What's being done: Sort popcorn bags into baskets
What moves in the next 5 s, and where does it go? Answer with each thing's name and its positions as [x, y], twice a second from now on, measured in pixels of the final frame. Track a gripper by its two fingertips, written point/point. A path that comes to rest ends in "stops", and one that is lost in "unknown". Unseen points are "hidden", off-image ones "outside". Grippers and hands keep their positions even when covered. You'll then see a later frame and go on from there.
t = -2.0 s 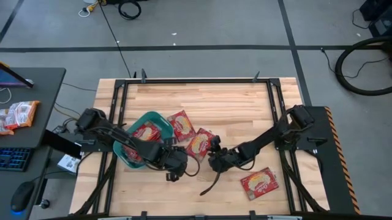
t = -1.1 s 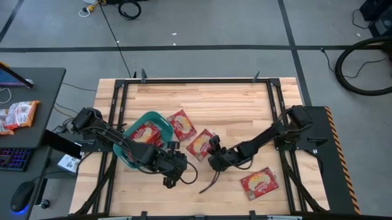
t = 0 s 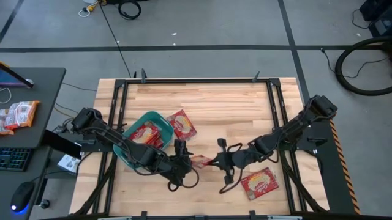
red popcorn bag: [200, 161] [199, 163] [193, 162] [171, 155] [148, 136] stops
robot's left gripper: [193, 154]/[192, 166] [194, 158]/[193, 166] [192, 160]/[191, 163] [167, 154]/[167, 156] [146, 133]/[146, 135] [145, 130]/[144, 132] [141, 134]/[140, 136] [135, 132]/[135, 141] [156, 140]/[156, 148] [167, 142]/[168, 150] [170, 142]/[170, 150]
robot's right gripper: [207, 164]/[207, 164] [204, 166]/[204, 166] [206, 166]/[205, 163] [214, 152]/[214, 148] [210, 158]/[210, 154] [208, 160]/[208, 156] [208, 160]/[208, 156] [209, 160]/[208, 156] [210, 161]/[210, 157] [231, 174]/[230, 170] [261, 185]/[261, 182]

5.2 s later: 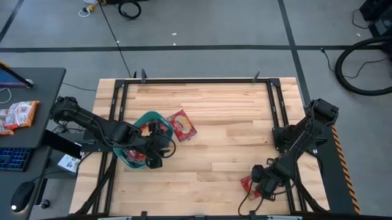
red popcorn bag: [260, 183] [260, 183] [255, 185] [253, 186] [253, 186] [253, 186] [252, 186] [232, 176] [210, 167] [194, 159] [189, 153]
robot's left gripper: [170, 142]/[171, 150] [170, 142]/[171, 150] [171, 142]/[171, 150] [171, 140]/[171, 148] [171, 140]/[171, 148] [171, 140]/[171, 148] [176, 145]/[175, 153] [185, 154]/[181, 165] [186, 154]/[183, 166] [184, 157]/[180, 169] [182, 152]/[179, 162]
robot's right gripper: [269, 187]/[269, 184] [273, 188]/[274, 185] [260, 193]/[260, 190] [255, 200]/[255, 193] [255, 202]/[255, 193] [256, 197]/[256, 191] [256, 194]/[256, 193] [239, 184]/[239, 184] [216, 175]/[216, 175] [203, 166]/[203, 165] [196, 159]/[195, 159]

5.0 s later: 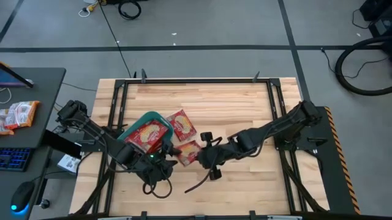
red popcorn bag: [189, 153] [186, 157] [175, 151] [158, 142] [148, 139] [147, 139] stops
robot's left gripper: [182, 152]/[179, 162] [184, 153]/[183, 160] [180, 156]/[180, 157] [153, 138]/[153, 140] [146, 135]/[146, 136] [145, 133]/[144, 134] [138, 132]/[137, 138] [155, 134]/[156, 141] [166, 132]/[167, 138] stops
robot's right gripper: [196, 159]/[195, 159] [193, 163]/[193, 162] [198, 164]/[196, 159] [212, 160]/[210, 154] [216, 166]/[215, 160] [214, 169]/[213, 163] [214, 169]/[213, 163] [208, 161]/[208, 155] [197, 142]/[198, 137] [185, 141]/[185, 136] [180, 143]/[180, 134]

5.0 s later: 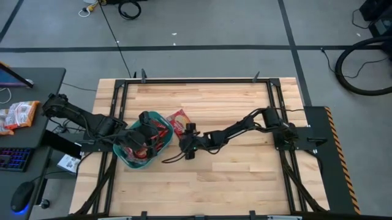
red popcorn bag: [181, 125] [182, 124] [186, 122] [190, 126] [189, 135] [190, 140] [191, 141] [183, 136] [160, 126] [156, 125] [155, 125]
robot's left gripper: [166, 129]/[168, 136] [166, 132]/[167, 139] [166, 135]/[166, 142] [173, 136]/[173, 146] [181, 138]/[181, 149] [189, 135]/[190, 145] [190, 140]/[190, 142] [183, 136]/[183, 138] [155, 130]/[155, 131] [149, 126]/[149, 127] [148, 122]/[148, 122]
robot's right gripper: [180, 143]/[180, 134] [183, 139]/[184, 136] [191, 134]/[191, 134] [194, 135]/[194, 135] [195, 137]/[195, 137] [193, 141]/[193, 141] [193, 143]/[193, 142] [209, 139]/[209, 135] [217, 143]/[218, 139] stops

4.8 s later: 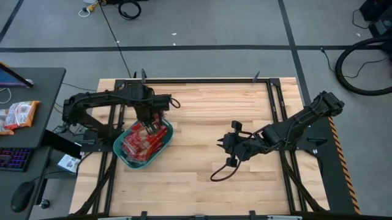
red popcorn bag: [153, 124] [157, 127] [161, 129] [164, 131] [168, 132] [171, 133] [168, 133] [161, 134] [154, 134] [150, 135] [150, 135]
robot's left gripper: [148, 122]/[149, 123] [146, 120]/[146, 121] [152, 127]/[152, 128] [158, 133]/[157, 134] [163, 136]/[163, 137] [163, 129]/[162, 136] [156, 125]/[154, 135] [148, 129]/[146, 136] [142, 125]/[139, 131] [146, 128]/[143, 134] [152, 130]/[151, 136]
robot's right gripper: [217, 144]/[218, 141] [216, 145]/[217, 141] [204, 148]/[205, 144] [180, 139]/[181, 130] [174, 140]/[175, 133] [176, 135]/[176, 134] [178, 133]/[178, 132] [160, 137]/[160, 136] [154, 132]/[154, 130] [159, 138]/[158, 132] [171, 149]/[170, 142]

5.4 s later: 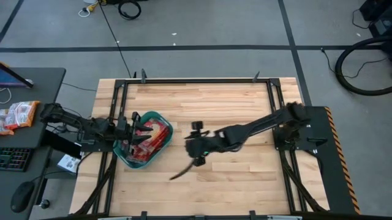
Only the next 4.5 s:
robot's left gripper: [153, 130]/[152, 136] [153, 132]/[152, 138] [150, 130]/[149, 132] [149, 128]/[149, 129] stops
robot's right gripper: [184, 146]/[184, 139] [207, 148]/[208, 140] [229, 131]/[230, 126] [241, 118]/[241, 115] [247, 115]/[248, 112] stops

